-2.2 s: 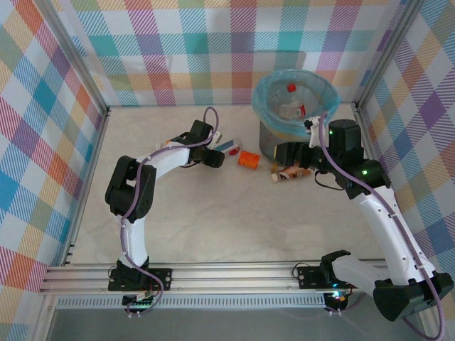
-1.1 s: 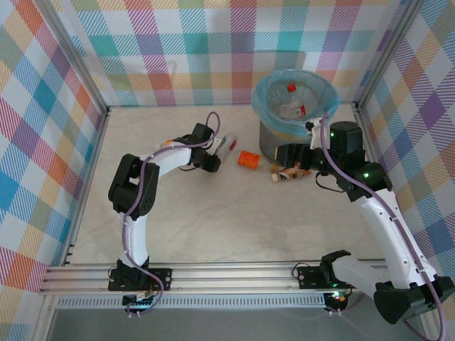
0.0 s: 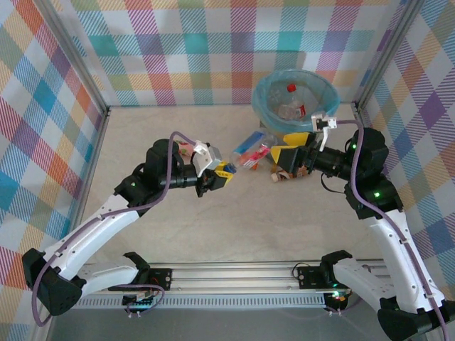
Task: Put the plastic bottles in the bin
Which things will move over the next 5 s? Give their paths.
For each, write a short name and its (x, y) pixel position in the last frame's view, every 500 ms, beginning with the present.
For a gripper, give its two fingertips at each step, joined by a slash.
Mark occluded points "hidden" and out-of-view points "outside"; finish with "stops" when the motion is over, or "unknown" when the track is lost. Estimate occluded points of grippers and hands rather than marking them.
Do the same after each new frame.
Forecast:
clear bottle with blue cap: (252, 150) (255, 156) (258, 158) (258, 156) (258, 155) (262, 142) (278, 117) (293, 103) (293, 102) (292, 105) (293, 107)
robot's left gripper: (229, 168)/(231, 174) (237, 176)/(239, 183) (237, 176)/(239, 182) (237, 174)/(239, 180) (234, 173)/(237, 179) (222, 162)/(230, 182) (207, 164)/(218, 185) (202, 166)/(214, 187) (202, 166)/(214, 187) (203, 166)/(215, 186) (199, 162)/(213, 180)
robot's right gripper: (272, 149)/(284, 138) (268, 152)/(278, 142) (263, 157)/(272, 147) (260, 158)/(269, 149) (262, 157)/(268, 151) (265, 146)/(272, 142) (281, 99)/(296, 95) (298, 97)/(314, 94) (298, 114)/(314, 112) (295, 113)/(312, 112) (292, 106)/(314, 107)

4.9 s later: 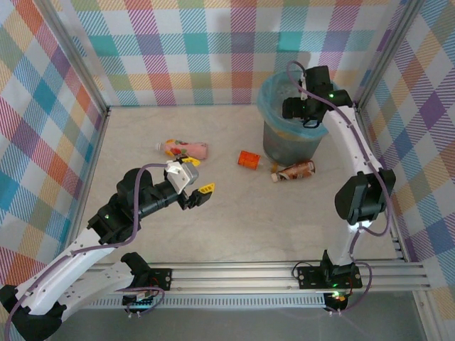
pink bottle: (183, 148) (183, 148) (183, 148) (183, 148) (183, 148) (188, 137) (193, 125) (201, 128) (211, 141) (214, 148) (220, 159)
robot's left gripper: (200, 163)/(214, 183) (182, 151)/(201, 161) (156, 138)/(178, 144) (155, 133)/(170, 149) (161, 143)/(171, 161) (172, 154)/(175, 163) (174, 151)/(177, 158) (200, 137)/(206, 146) (203, 162)/(209, 171) (206, 170)/(211, 180) (212, 181)/(215, 191)
robot's right gripper: (290, 110)/(312, 111) (300, 90)/(325, 92) (273, 121)/(293, 117) (250, 137)/(267, 130) (233, 130)/(249, 123) (228, 137)/(243, 131) (231, 133)/(247, 126) (240, 127)/(257, 119) (253, 144)/(269, 133) (240, 148)/(250, 135) (225, 147)/(235, 134)

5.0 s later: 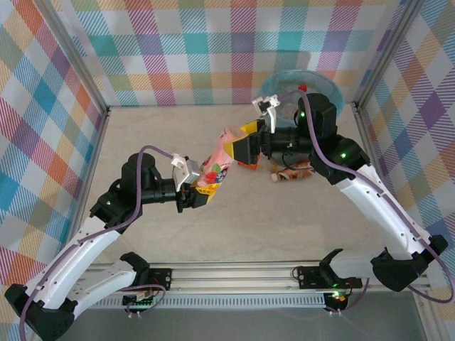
pink bottle: (220, 159) (221, 159) (235, 135) (287, 93) (302, 94) (306, 98) (307, 100) (310, 100) (311, 96) (310, 96) (304, 104)
robot's left gripper: (212, 181)/(215, 191) (212, 181)/(215, 191) (204, 165)/(212, 182) (198, 153)/(209, 171) stops
robot's right gripper: (225, 147)/(234, 134) (225, 144)/(232, 135) (239, 119)/(251, 110) (289, 68)/(312, 61) (290, 80)/(309, 75) (295, 79)/(313, 78) (298, 82)/(317, 81) (303, 85)/(322, 85) (303, 83)/(321, 84) (315, 71)/(337, 69) (303, 100)/(322, 97)

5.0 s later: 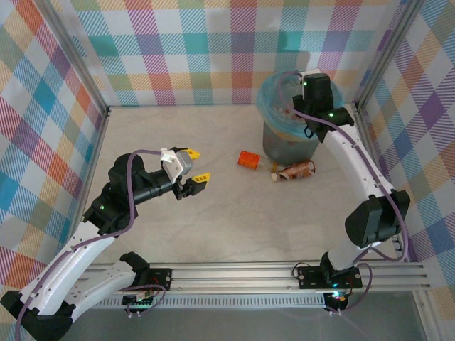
robot's left gripper: (200, 156)/(210, 173) (201, 156)/(211, 173) (202, 156)/(212, 174) (203, 157)/(212, 174) (204, 157)/(213, 174) (208, 156)/(217, 172) (232, 160)/(241, 176) (267, 170)/(274, 185) (275, 171)/(282, 185) (279, 167)/(286, 180) (278, 173)/(283, 185)
robot's right gripper: (304, 100)/(322, 96) (307, 99)/(326, 98) (300, 102)/(326, 102) (302, 95)/(320, 97) (302, 95)/(316, 97) (296, 95)/(318, 98) (309, 93)/(334, 97) (307, 138)/(329, 141) (306, 146)/(327, 147) stops

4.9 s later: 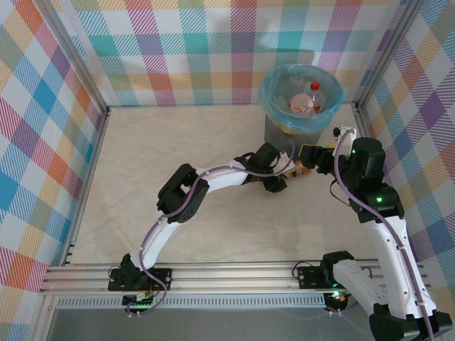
brown coffee bottle: (294, 169) (294, 172) (287, 169) (279, 163) (258, 149) (237, 139) (223, 137) (225, 139) (227, 131) (257, 91) (276, 87)
robot's left gripper: (278, 173)/(284, 185) (280, 178)/(282, 183) (273, 175)/(276, 181) (257, 174)/(260, 180) (238, 164)/(243, 171) (221, 160)/(227, 166) (211, 160)/(217, 165) (214, 162)/(220, 168) (209, 154)/(224, 168) (200, 148)/(221, 167) (199, 148)/(220, 168)
robot's right gripper: (305, 146)/(326, 147) (305, 146)/(326, 146) (311, 141)/(333, 141) (304, 143)/(324, 141) (280, 137)/(295, 135) (253, 130)/(269, 124) (237, 123)/(253, 120) (221, 129)/(232, 125) (222, 119)/(232, 116) (253, 73)/(269, 68) (267, 66)/(282, 59)

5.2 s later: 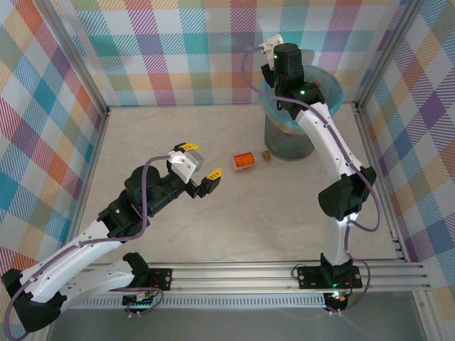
clear bottle with orange label: (250, 160) (250, 160) (250, 160) (250, 160) (250, 160) (250, 160) (250, 159) (251, 159) (247, 156) (237, 149) (227, 143)
robot's left gripper: (198, 147)/(219, 167) (199, 148)/(220, 167) (198, 147)/(219, 167) (200, 149)/(221, 166) (213, 147)/(231, 161) (231, 151)/(244, 164) (236, 156)/(248, 169) (238, 160)/(246, 170) (235, 162)/(242, 171) (222, 154)/(232, 164) (214, 148)/(224, 159)
robot's right gripper: (273, 64)/(290, 57) (273, 67)/(293, 60) (272, 69)/(295, 62) (266, 73)/(288, 68) (264, 106)/(284, 101) (273, 144)/(291, 138) (274, 148)/(293, 143) (272, 148)/(290, 143) (273, 147)/(292, 142) (275, 139)/(293, 133) (253, 131)/(267, 129)

